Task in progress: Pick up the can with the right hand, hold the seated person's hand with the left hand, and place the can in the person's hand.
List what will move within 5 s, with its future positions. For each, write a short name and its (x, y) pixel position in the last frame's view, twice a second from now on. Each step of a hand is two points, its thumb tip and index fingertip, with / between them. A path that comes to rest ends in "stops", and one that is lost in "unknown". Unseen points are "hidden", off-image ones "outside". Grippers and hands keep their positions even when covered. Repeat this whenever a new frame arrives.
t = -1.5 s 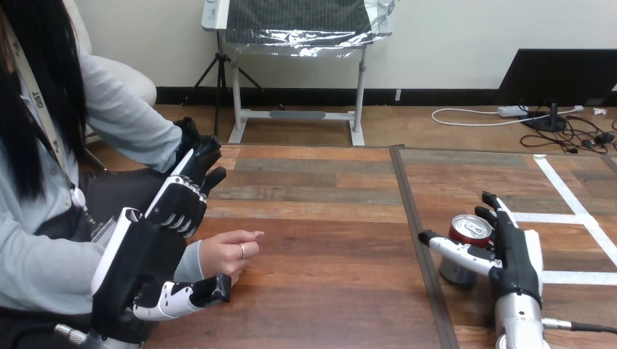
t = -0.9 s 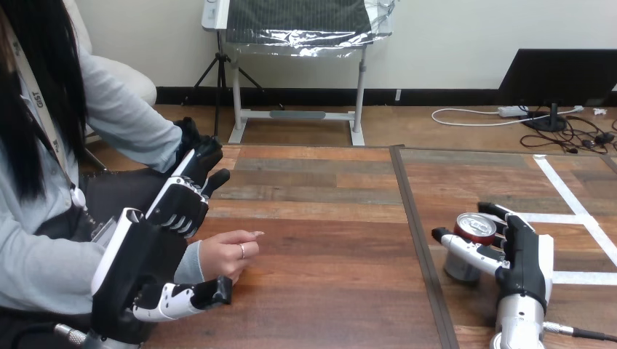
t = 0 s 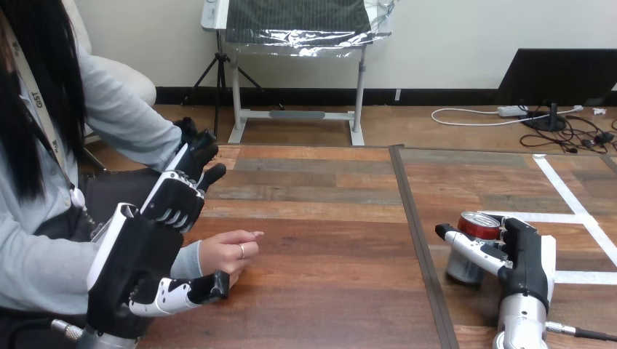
silver and red can: (471, 248) (470, 247) (468, 247) (467, 247) (457, 246) (447, 246) stops
left robot hand: (224, 284)/(210, 135) (226, 281)/(210, 133) (228, 278)/(210, 132) (229, 275)/(210, 130) (237, 270)/(212, 130) (245, 267)/(214, 129) stops
right robot hand: (438, 229)/(479, 214) (436, 229)/(477, 213) (434, 229)/(475, 212) (432, 228)/(473, 211) (420, 223)/(453, 204) (407, 216)/(434, 195) (399, 204)/(425, 181) (394, 200)/(421, 175) (393, 201)/(420, 175) (392, 200)/(419, 170) (388, 194)/(419, 152)

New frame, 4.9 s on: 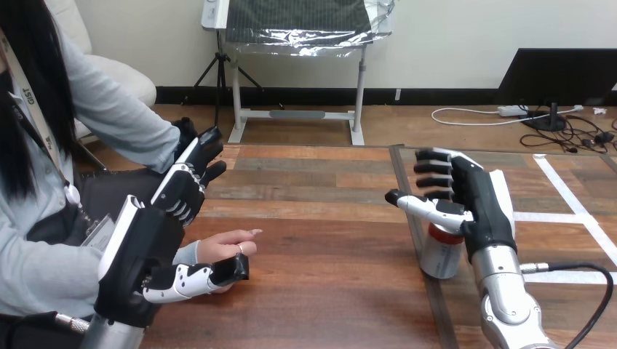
left robot hand: (244, 267)/(218, 129) (243, 269)/(217, 131) (242, 270)/(216, 132) (241, 272)/(216, 133) (240, 274)/(217, 134) (237, 275)/(216, 134) (234, 276)/(214, 134) (234, 276)/(215, 136) (232, 275)/(213, 136) (230, 275)/(212, 135) (232, 282)/(217, 140)
right robot hand: (388, 196)/(416, 154) (391, 188)/(427, 143) (393, 179)/(438, 131) (398, 173)/(448, 124) (403, 171)/(454, 125) (408, 181)/(460, 138) (413, 199)/(470, 156) (421, 207)/(478, 165) (420, 212)/(478, 169) (417, 220)/(473, 177) (411, 231)/(466, 186)

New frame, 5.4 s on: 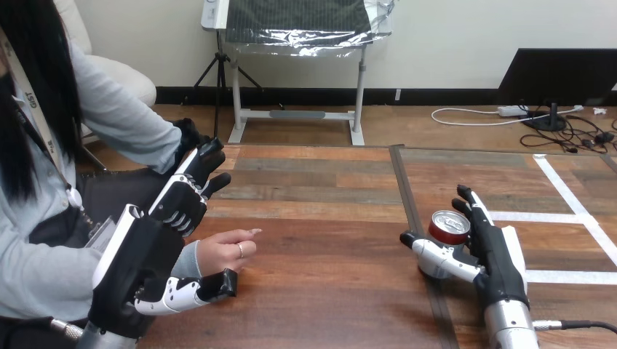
left robot hand: (232, 282)/(219, 142) (234, 282)/(219, 141) (232, 281)/(215, 137) (230, 279)/(212, 134) (229, 279)/(211, 132) (229, 280)/(211, 131) (229, 281)/(210, 130) (230, 280)/(209, 128) (235, 276)/(211, 129) (242, 273)/(214, 130) (257, 282)/(231, 143)
right robot hand: (403, 237)/(459, 188) (404, 240)/(458, 190) (411, 242)/(459, 195) (421, 240)/(460, 202) (425, 237)/(459, 209) (424, 234)/(456, 213) (424, 233)/(455, 213) (425, 232)/(455, 212) (423, 232)/(454, 212) (420, 232)/(451, 211) (416, 229)/(448, 204)
person's bare hand: (260, 230)/(254, 248) (260, 230)/(254, 248) (260, 230)/(254, 248) (260, 230)/(254, 248) (260, 230)/(254, 248) (260, 230)/(254, 248) (260, 231)/(254, 248) (261, 232)/(254, 250) (265, 237)/(257, 253) (270, 242)/(261, 256) (275, 246)/(264, 259)

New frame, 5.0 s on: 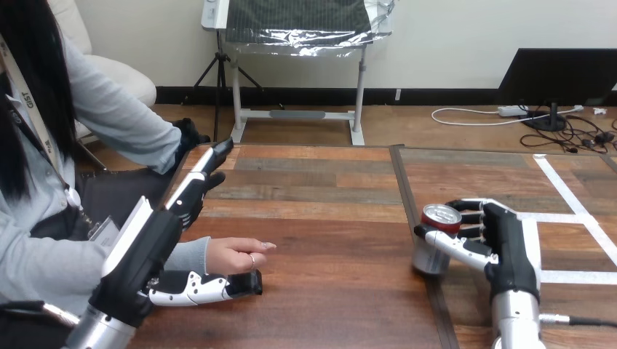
silver and red can: (436, 239) (438, 226) (431, 212) (427, 200) (427, 189) (427, 179) (424, 170) (422, 163) (425, 156) (433, 153) (436, 154)
left robot hand: (257, 282)/(231, 143) (254, 279)/(231, 148) (243, 277)/(233, 155) (239, 269)/(242, 153) (240, 261)/(253, 153) (236, 268)/(257, 169) (227, 281)/(251, 193) (217, 292)/(244, 213) (204, 302)/(234, 222) (190, 310)/(223, 229) (184, 314)/(214, 233)
right robot hand: (416, 229)/(448, 204) (417, 217)/(450, 190) (411, 205)/(442, 176) (407, 196)/(437, 163) (406, 185)/(436, 152) (406, 176)/(436, 142) (403, 170)/(433, 132) (400, 164)/(431, 122) (404, 157)/(434, 116) (411, 155)/(440, 113) (415, 156)/(444, 113)
person's bare hand: (275, 246)/(264, 259) (276, 248)/(265, 260) (277, 247)/(266, 260) (280, 247)/(267, 261) (280, 249)/(267, 262) (282, 252)/(269, 263) (284, 253)/(271, 264) (286, 254)/(272, 265) (288, 255)/(276, 265) (291, 256)/(279, 266) (293, 257)/(279, 268)

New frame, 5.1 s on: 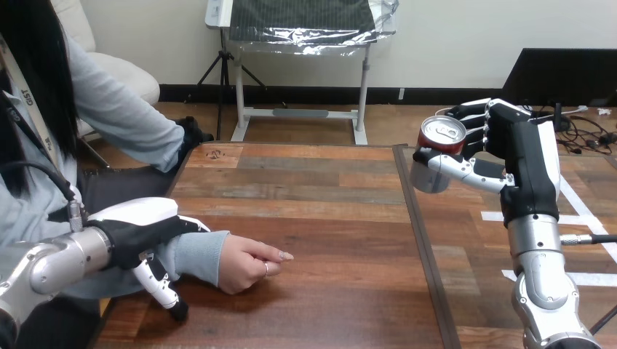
silver and red can: (437, 154) (436, 156) (435, 158) (431, 168) (426, 180) (420, 192) (403, 205) (385, 218) (367, 232) (353, 243) (345, 247)
left robot hand: (182, 314)/(212, 234) (182, 309)/(206, 234) (181, 304)/(201, 234) (185, 299)/(201, 234) (191, 295)/(203, 233) (196, 291)/(205, 232) (199, 293)/(208, 233) (205, 291)/(213, 230) (217, 285)/(223, 222) (228, 279)/(234, 216) (237, 276)/(244, 213)
right robot hand: (415, 156)/(444, 113) (415, 158)/(444, 115) (414, 160)/(444, 116) (410, 169)/(440, 127) (406, 181)/(434, 139) (402, 193)/(428, 151) (386, 205)/(409, 165) (368, 219)/(388, 178) (350, 234)/(367, 191) (336, 246)/(353, 202) (328, 252)/(343, 205)
person's bare hand: (293, 257)/(280, 268) (294, 257)/(281, 268) (295, 257)/(282, 269) (296, 257)/(284, 269) (296, 256)/(286, 269) (297, 255)/(287, 269) (298, 238)/(311, 273) (301, 222)/(331, 271) (310, 212)/(344, 266) (320, 217)/(354, 273) (328, 228)/(363, 281)

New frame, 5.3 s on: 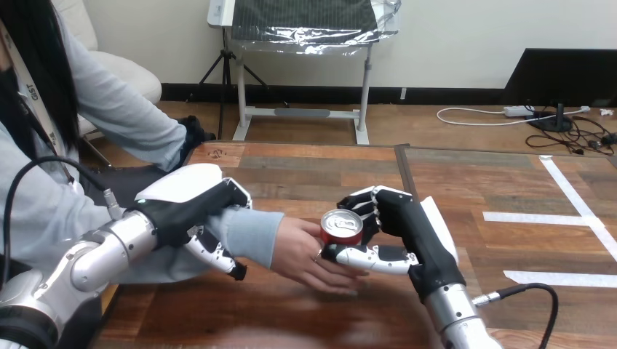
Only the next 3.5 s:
silver and red can: (341, 246) (335, 244) (337, 239) (340, 234) stops
left robot hand: (242, 274)/(251, 211) (248, 276)/(257, 212) (252, 273)/(260, 209) (254, 270)/(262, 206) (257, 267)/(265, 204) (260, 267)/(275, 201) (268, 267)/(286, 187) (278, 268)/(289, 169)
right robot hand: (323, 253)/(338, 204) (317, 253)/(332, 202) (319, 247)/(334, 197) (322, 241)/(337, 190) (324, 236)/(339, 185) (319, 240)/(335, 180) (317, 243)/(341, 168) (323, 236)/(358, 156)
person's bare hand: (329, 229)/(368, 274) (326, 228)/(361, 271) (328, 223)/(362, 264) (330, 218)/(365, 259) (331, 214)/(365, 254) (330, 214)/(358, 255) (330, 218)/(353, 258) (331, 220)/(356, 258)

